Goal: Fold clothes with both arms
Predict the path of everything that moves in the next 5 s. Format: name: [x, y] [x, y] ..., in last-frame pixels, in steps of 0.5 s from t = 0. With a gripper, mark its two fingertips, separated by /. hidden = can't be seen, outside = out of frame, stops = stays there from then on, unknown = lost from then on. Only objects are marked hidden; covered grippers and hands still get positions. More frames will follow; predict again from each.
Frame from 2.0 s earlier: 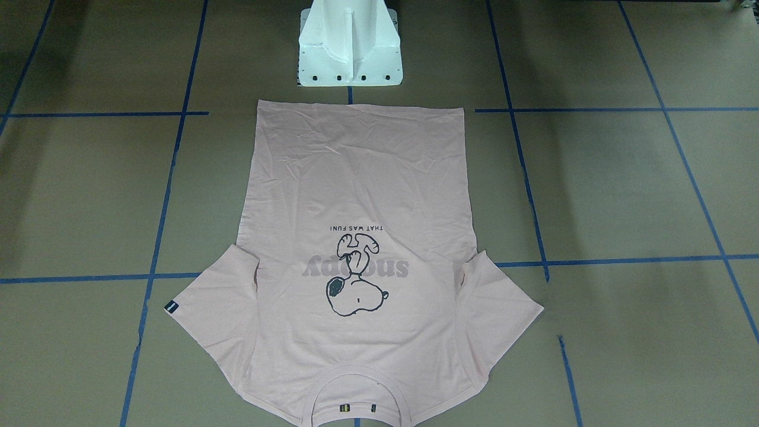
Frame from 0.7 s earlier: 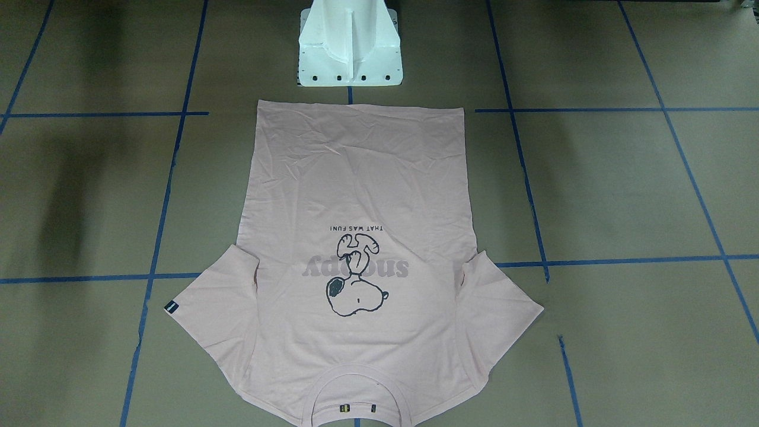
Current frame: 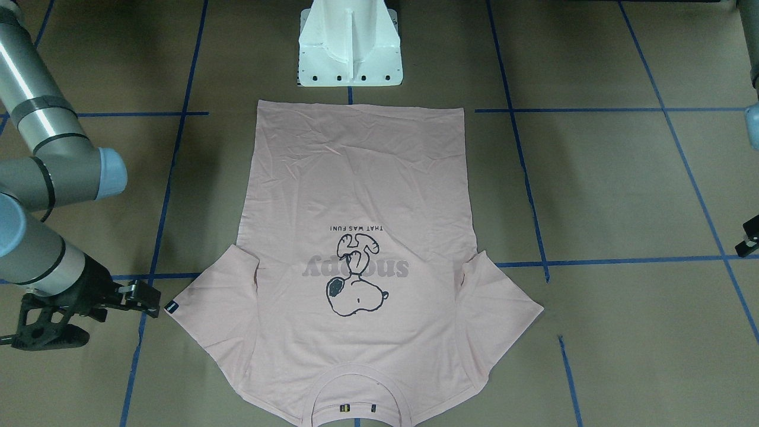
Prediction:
robot's left gripper: outside/[741, 254] outside/[739, 259] outside/[738, 260] outside/[738, 260] outside/[738, 260] outside/[738, 260] outside/[739, 260] outside/[739, 260] outside/[738, 261] [710, 286]/[664, 284] [584, 289]/[542, 293]
robot's right gripper: [153, 317]/[103, 322] [190, 312]/[144, 316] [194, 310]/[148, 314] [195, 309]/[153, 312] [187, 312]/[168, 313] [195, 316]/[194, 316] [260, 302]/[259, 302] [308, 316]/[307, 316] [330, 316]/[311, 321] [330, 291]/[281, 295] [243, 256]/[191, 254]

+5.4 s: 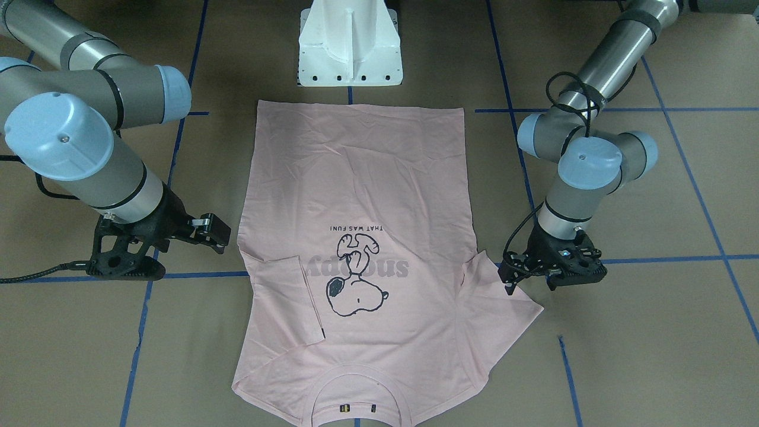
robot's left gripper: [549, 289]/[509, 292] [547, 293]/[509, 297] [558, 303]/[520, 308] [557, 311]/[520, 316] [556, 311]/[519, 316] [549, 314]/[523, 317] [532, 313]/[531, 313] [497, 302]/[497, 302] [433, 308]/[432, 308] [401, 305]/[394, 307] [410, 285]/[374, 292]

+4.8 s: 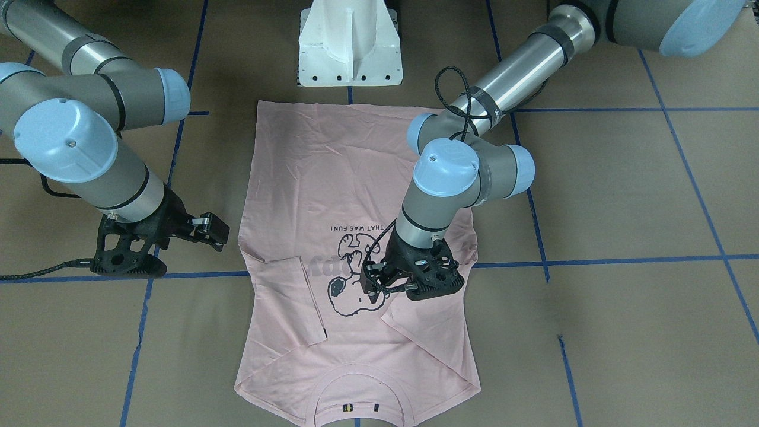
robot's left gripper: [403, 295]/[375, 300] [442, 248]/[400, 253] [489, 202]/[446, 200] [494, 194]/[451, 191] [490, 193]/[447, 189] [490, 192]/[446, 189] [489, 192]/[446, 189] [488, 192]/[445, 188] [488, 186]/[447, 185] [472, 134]/[439, 141] [467, 114]/[437, 125]
robot's right gripper: [221, 248]/[170, 247] [245, 206]/[200, 203] [272, 147]/[234, 141] [274, 116]/[239, 111] [273, 110]/[239, 104] [276, 107]/[243, 102] [271, 108]/[251, 105] [262, 105]/[262, 105] stops

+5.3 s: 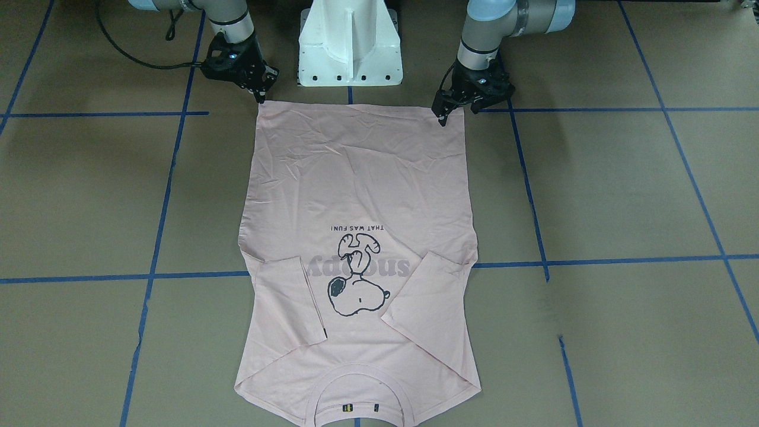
pink Snoopy T-shirt: [358, 264] [358, 264] [358, 264] [358, 264] [358, 238] [358, 208] [358, 178] [362, 203] [366, 227] [368, 237] [369, 247]
robot's left gripper: [472, 114]/[442, 125] [472, 112]/[443, 123] [465, 115]/[446, 121] [452, 116]/[452, 116] [445, 97]/[444, 97] [431, 43]/[430, 43] [430, 25]/[430, 25] [439, 60]/[438, 60] [451, 124]/[450, 124] [486, 197]/[485, 197] [509, 259]/[508, 259]
robot's right gripper: [263, 104]/[263, 104] [263, 104]/[263, 104] [262, 104]/[262, 104] [260, 105]/[260, 105] [247, 95]/[247, 95] [238, 61]/[238, 61] [232, 50]/[232, 50] [237, 106]/[237, 106] [238, 183]/[238, 183] [239, 259]/[238, 259] [246, 304]/[246, 304]

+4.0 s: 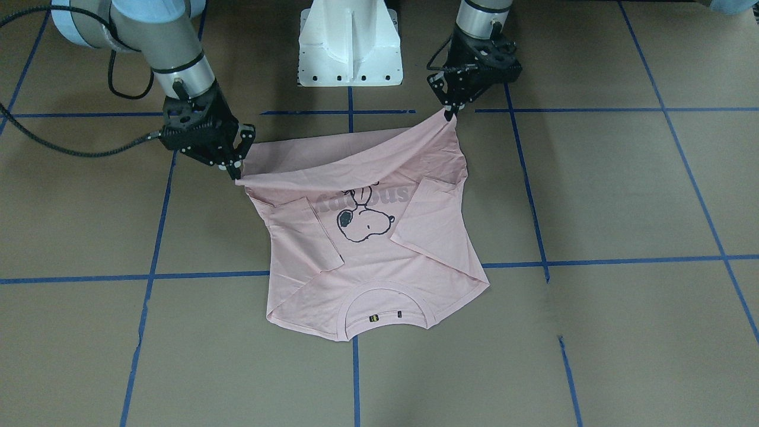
pink Snoopy T-shirt: [366, 227] [368, 237] [369, 247] [372, 249] [375, 252] [378, 254] [378, 254] [378, 254] [378, 254] [378, 254] [369, 248]
robot's left gripper: [450, 122]/[449, 122] [485, 195]/[484, 195] [509, 258]/[508, 258] [515, 278]/[514, 278] [516, 283]/[516, 283] [512, 284]/[511, 284] [524, 280]/[499, 286] [529, 268]/[487, 276] [527, 261]/[486, 270] [521, 251]/[480, 261] [521, 250]/[480, 260]
robot's right gripper: [238, 181]/[238, 181] [238, 257]/[238, 257] [246, 303]/[246, 304] [246, 313]/[246, 313] [256, 320]/[255, 321] [260, 321]/[260, 321] [271, 311]/[239, 320] [269, 244]/[226, 249] [284, 198]/[243, 199] [284, 195]/[249, 196] [272, 199]/[261, 199]

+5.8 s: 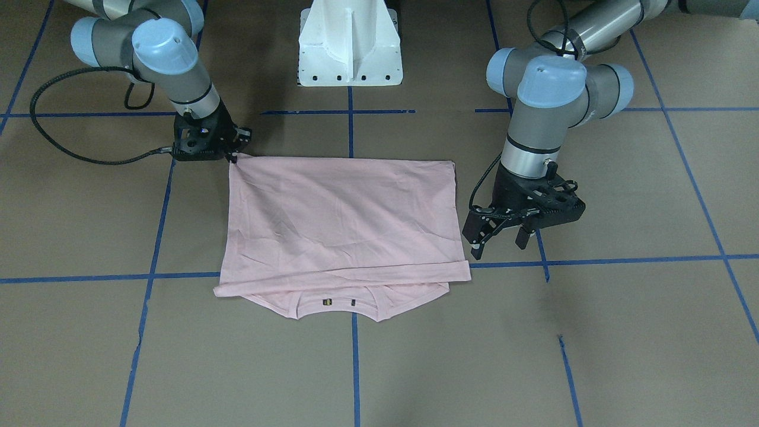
pink Snoopy T-shirt: [343, 231] [312, 193] [291, 166] [291, 166] [291, 166] [291, 166] [291, 166] [300, 171] [321, 182] [343, 209] [364, 236]
robot's left gripper: [518, 249]/[476, 258] [511, 241]/[469, 249] [489, 216]/[447, 221] [436, 152]/[401, 162] [423, 143]/[394, 158] [422, 144]/[395, 157] [413, 150]/[403, 155] [409, 155]/[409, 155] [442, 198]/[442, 198] [462, 270]/[461, 271] [453, 323]/[453, 323]
robot's right gripper: [236, 163]/[235, 163] [228, 87]/[228, 87] [243, 62]/[230, 64] [261, 87]/[222, 91] [257, 99]/[217, 103] [256, 100]/[216, 104] [256, 100]/[216, 104] [255, 101]/[215, 105] [255, 102]/[214, 105] [253, 107]/[213, 110] [258, 110]/[218, 113]

